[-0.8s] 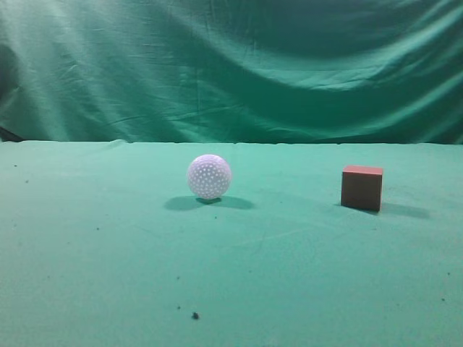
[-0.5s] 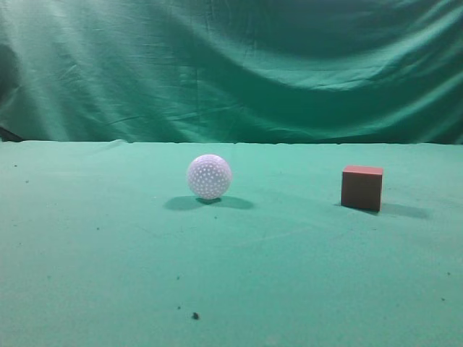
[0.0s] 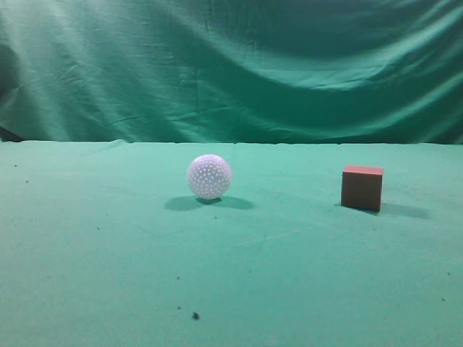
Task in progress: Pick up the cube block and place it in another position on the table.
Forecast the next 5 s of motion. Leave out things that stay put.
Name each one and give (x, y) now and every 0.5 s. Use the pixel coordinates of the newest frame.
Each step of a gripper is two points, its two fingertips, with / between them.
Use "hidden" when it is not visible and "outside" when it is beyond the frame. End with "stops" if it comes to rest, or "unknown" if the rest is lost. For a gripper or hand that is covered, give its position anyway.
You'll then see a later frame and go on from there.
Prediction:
red-brown cube block: (362, 188) (362, 188) (362, 188) (362, 188) (362, 188) (362, 188) (362, 188) (360, 131) (381, 101) (367, 153) (366, 160)
black robot gripper: outside outside outside outside outside (336, 127)/(441, 139) (319, 177)/(411, 186) (335, 132)/(393, 136) (369, 102)/(402, 103) (357, 155)/(388, 155) (346, 129)/(383, 129)

